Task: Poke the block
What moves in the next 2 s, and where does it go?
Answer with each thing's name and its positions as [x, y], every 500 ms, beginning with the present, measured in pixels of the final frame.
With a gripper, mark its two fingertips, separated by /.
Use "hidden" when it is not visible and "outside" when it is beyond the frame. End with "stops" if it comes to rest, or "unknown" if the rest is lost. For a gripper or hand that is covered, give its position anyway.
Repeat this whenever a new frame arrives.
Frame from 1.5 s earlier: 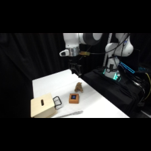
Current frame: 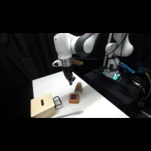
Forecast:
robot gripper: [70, 84]/[71, 85] [72, 90]/[73, 91] [74, 96]/[75, 97] [74, 98]/[75, 99] [75, 94]/[77, 94]

